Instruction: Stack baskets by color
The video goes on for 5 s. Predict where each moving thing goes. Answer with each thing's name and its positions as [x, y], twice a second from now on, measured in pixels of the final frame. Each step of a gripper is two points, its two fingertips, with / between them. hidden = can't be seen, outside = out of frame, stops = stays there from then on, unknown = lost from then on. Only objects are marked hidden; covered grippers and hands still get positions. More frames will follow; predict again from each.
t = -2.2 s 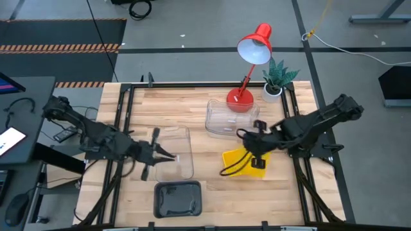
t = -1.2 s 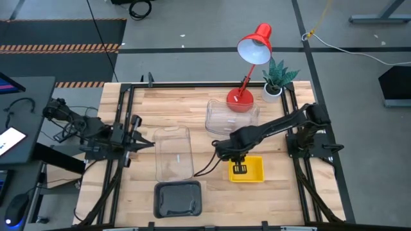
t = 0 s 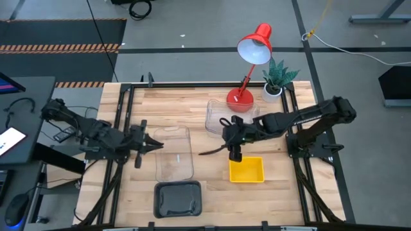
clear plastic basket: [174, 154] [174, 154] [174, 154] [174, 154] [174, 154] [179, 151] [186, 146] [189, 138] stops
robot's left gripper: [164, 145]/[164, 147] [165, 146]/[165, 150] [169, 137]/[170, 141] [170, 129]/[172, 135] [171, 126]/[173, 131] [172, 132]/[172, 133] [175, 127]/[175, 127] [172, 122]/[173, 123] [174, 118]/[175, 121] [179, 135]/[178, 138] [180, 145]/[177, 152]

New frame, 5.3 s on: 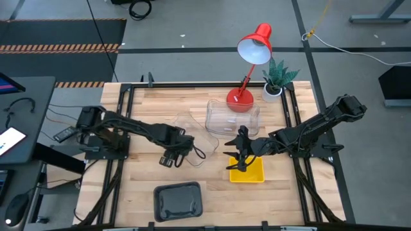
clear plastic basket: [191, 139] [195, 133] [199, 128] [202, 123] [208, 119] [213, 114] [213, 112] [206, 116] stops
clear plastic basket: [232, 119] [232, 118] [232, 117] [232, 116] [227, 117] [221, 117] [213, 118] [206, 119] stops
robot's left gripper: [179, 146]/[176, 154] [174, 151]/[174, 151] [173, 151]/[173, 151] [191, 141]/[191, 141] [213, 133]/[213, 133] [223, 124]/[223, 124] [206, 128]/[206, 128] [198, 130]/[198, 132] [201, 125]/[199, 133] [195, 128]/[194, 134] [182, 128]/[182, 133]
robot's right gripper: [223, 152]/[224, 145] [224, 152]/[225, 145] [236, 134]/[239, 128] [243, 130]/[247, 124] [249, 130]/[253, 124] [250, 134]/[253, 128] [250, 135]/[253, 129] [250, 134]/[253, 128] [249, 135]/[252, 129] [250, 135]/[253, 130] [249, 136]/[249, 136]

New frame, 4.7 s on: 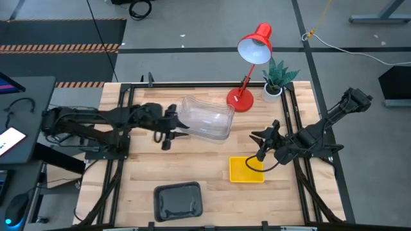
robot's left gripper: [190, 128]/[189, 134] [178, 127]/[177, 133] [166, 130]/[165, 136] [158, 133]/[158, 133] stops
robot's right gripper: [250, 135]/[251, 132] [251, 133]/[251, 132] [254, 128]/[254, 128] [258, 116]/[258, 116] stops

